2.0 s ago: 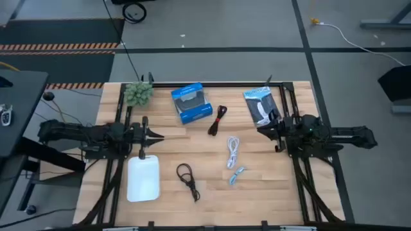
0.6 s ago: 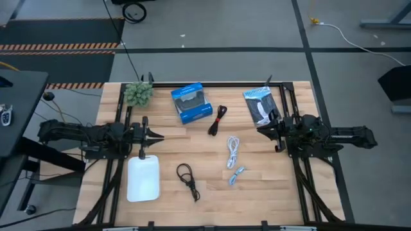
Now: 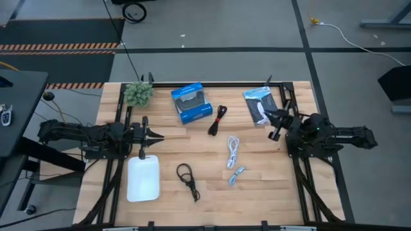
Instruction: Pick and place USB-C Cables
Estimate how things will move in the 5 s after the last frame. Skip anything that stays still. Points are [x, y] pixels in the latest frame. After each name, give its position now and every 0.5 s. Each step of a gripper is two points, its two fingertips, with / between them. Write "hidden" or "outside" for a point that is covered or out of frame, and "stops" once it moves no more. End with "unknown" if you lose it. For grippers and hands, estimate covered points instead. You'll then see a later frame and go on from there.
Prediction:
white coiled cable: [232, 152] [232, 152] [232, 152] [232, 152] [232, 152] [232, 152] [227, 151] [212, 149] [198, 146] [191, 132] [189, 111]
robot's left gripper: [164, 137]/[164, 139] [164, 137]/[164, 139] [164, 137]/[164, 139] [164, 137]/[164, 139] [164, 137]/[164, 139] [164, 137]/[164, 139] [164, 137]/[164, 139] [164, 137]/[164, 139] [163, 132]/[163, 134] [158, 114]/[159, 116] [160, 117]/[160, 119]
robot's right gripper: [264, 112]/[265, 110] [269, 107]/[269, 106] [239, 123]/[239, 122] [233, 143]/[232, 139] [237, 153]/[233, 145] [239, 156]/[232, 149] [235, 159]/[230, 156] [224, 163]/[222, 161] [199, 158]/[198, 154] [185, 121]/[184, 117] [187, 116]/[186, 113]

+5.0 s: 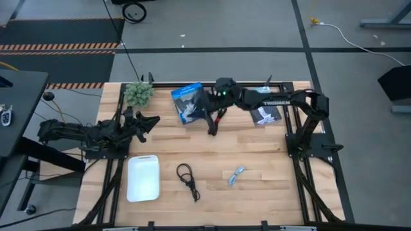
white coiled cable: [189, 111] [185, 126] [182, 142] [179, 152] [180, 143] [179, 134] [179, 133] [176, 131] [161, 142] [146, 170] [143, 175]
robot's left gripper: [160, 117]/[160, 119] [160, 117]/[160, 119] [158, 116]/[158, 118] [163, 148]/[162, 150] [172, 140]/[171, 150] [180, 133]/[181, 147] [183, 131]/[184, 141] [182, 133]/[183, 135] [164, 149]/[164, 151] [144, 175]/[142, 177] [143, 173]/[140, 175]
robot's right gripper: [187, 116]/[186, 113] [174, 154]/[173, 150] [174, 162]/[173, 158] [177, 162]/[177, 158] [176, 144]/[176, 140] [176, 137]/[176, 134] [176, 137]/[177, 134] [177, 140]/[178, 134] [196, 145]/[196, 135] [196, 140]/[198, 130] [195, 144]/[196, 134]

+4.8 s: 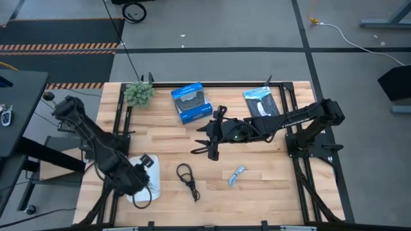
black bundled cable: [187, 182] [187, 182] [187, 182] [187, 182] [187, 182] [185, 181] [169, 179] [148, 175] [143, 175] [145, 174] [146, 173]
robot's left gripper: [144, 178]/[142, 180] [145, 170]/[138, 175] [168, 172]/[163, 178] [190, 173]/[183, 183] [196, 181]/[186, 189] [192, 184]/[187, 187] [174, 178]/[171, 182] [151, 174]/[148, 178] [150, 172]/[142, 179] [149, 169]/[142, 176] [151, 167]/[142, 177]
robot's right gripper: [195, 141]/[197, 131] [195, 149]/[196, 139] [200, 149]/[201, 139] [212, 142]/[214, 132] [215, 140]/[218, 129] [215, 139]/[218, 129] [215, 140]/[217, 130] [214, 141]/[216, 130] [213, 142]/[215, 132] [214, 148]/[215, 138] [211, 148]/[213, 138]

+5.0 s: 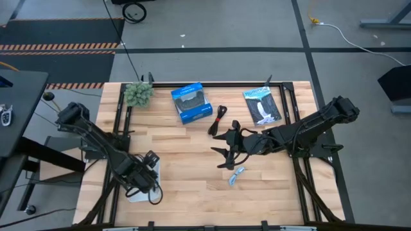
robot's left gripper: [151, 167]/[142, 177] [148, 169]/[143, 173] [145, 173]/[141, 174] [150, 174]/[144, 175] [156, 170]/[145, 175] [152, 166]/[145, 170] [144, 164]/[143, 165] [150, 171]/[149, 172] [148, 167]/[148, 167] [151, 170]/[151, 170] [158, 173]/[157, 174]
robot's right gripper: [211, 148]/[213, 138] [211, 148]/[212, 138] [210, 147]/[212, 138] [210, 147]/[212, 137] [211, 148]/[212, 138] [211, 147]/[213, 138] [211, 147]/[213, 138] [211, 147]/[212, 138] [210, 147]/[212, 137] [210, 147]/[212, 137] [215, 168]/[215, 159]

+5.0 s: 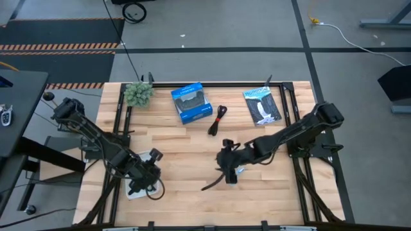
small light blue cable: [236, 175] [236, 175] [236, 175] [236, 175] [229, 176] [200, 171] [188, 172] [185, 172] [165, 169] [144, 165] [147, 169]
robot's left gripper: [158, 173]/[157, 174] [160, 170]/[158, 175] [160, 169]/[157, 175] [160, 169]/[157, 175] [163, 169]/[161, 175] [174, 165]/[171, 176] [188, 168]/[185, 178] [188, 171]/[187, 176] [173, 168]/[172, 170] [149, 165]/[148, 167] [147, 168]/[144, 170]
robot's right gripper: [215, 168]/[215, 159] [232, 178]/[230, 167] [239, 177]/[235, 169] [240, 174]/[239, 171] [236, 174]/[236, 174] [204, 171]/[204, 171] [189, 169]/[189, 169] [189, 170]/[189, 169] [199, 162]/[199, 155] [204, 146]/[205, 140] [203, 141]/[204, 134]

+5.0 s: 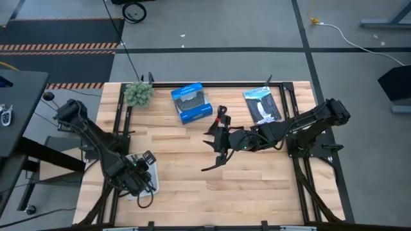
black cable with red tie: [217, 121] [217, 121] [217, 121] [217, 121] [217, 120] [218, 120] [218, 119] [197, 136] [169, 158] [147, 173] [140, 174]
robot's left gripper: [147, 168]/[144, 170] [155, 164]/[149, 170] [176, 156]/[174, 162] [194, 141]/[194, 150] [209, 126]/[212, 135] [213, 123]/[216, 132] [209, 127]/[210, 129] [199, 126]/[199, 127] [164, 149]/[163, 150] [130, 170]/[129, 171] [124, 170]/[122, 171]
robot's right gripper: [203, 141]/[204, 134] [204, 141]/[205, 135] [210, 142]/[211, 135] [219, 136]/[220, 131] [225, 131]/[227, 126] [225, 131]/[227, 126] [224, 131]/[225, 126] [224, 130]/[226, 125] [226, 128]/[228, 122] [223, 128]/[225, 123] [221, 132]/[222, 127]

